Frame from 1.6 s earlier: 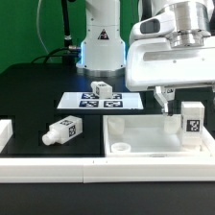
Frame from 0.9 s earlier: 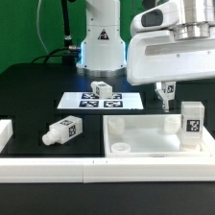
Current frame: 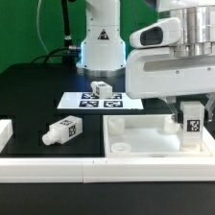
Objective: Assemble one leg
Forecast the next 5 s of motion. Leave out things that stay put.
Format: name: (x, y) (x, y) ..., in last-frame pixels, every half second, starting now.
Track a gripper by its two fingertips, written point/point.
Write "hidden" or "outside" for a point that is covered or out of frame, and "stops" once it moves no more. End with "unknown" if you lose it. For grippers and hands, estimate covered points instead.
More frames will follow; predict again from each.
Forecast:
white table leg with marker tags: (192, 127) (192, 127) (192, 128) (192, 128) (196, 129) (196, 129) (196, 129) (193, 129) (195, 130) (196, 130) (196, 131)
gripper: (180, 123)/(205, 121) (183, 123)/(202, 121) (186, 123)/(202, 125) (187, 122)/(198, 125) (182, 120)/(205, 126) (173, 120)/outside (172, 121)/outside (185, 120)/(204, 121) (188, 119)/(198, 123) (186, 118)/(201, 123) (168, 119)/(211, 123)

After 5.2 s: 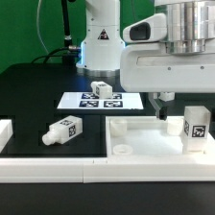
gripper: (167, 120)/(211, 122) (180, 118)/outside (186, 116)/(205, 118) (189, 115)/(199, 121) (178, 115)/outside (175, 118)/outside (178, 119)/outside (188, 118)/(205, 121) (191, 118)/(197, 124) (180, 116)/(209, 127) (174, 120)/(213, 127)

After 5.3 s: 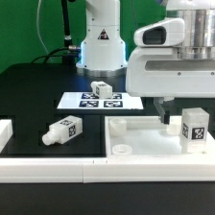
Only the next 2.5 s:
gripper: (171, 124)/(213, 125) (177, 124)/(205, 126) (185, 124)/(203, 127) (197, 123)/(202, 130) (198, 123)/(198, 130) (199, 115)/(201, 128)

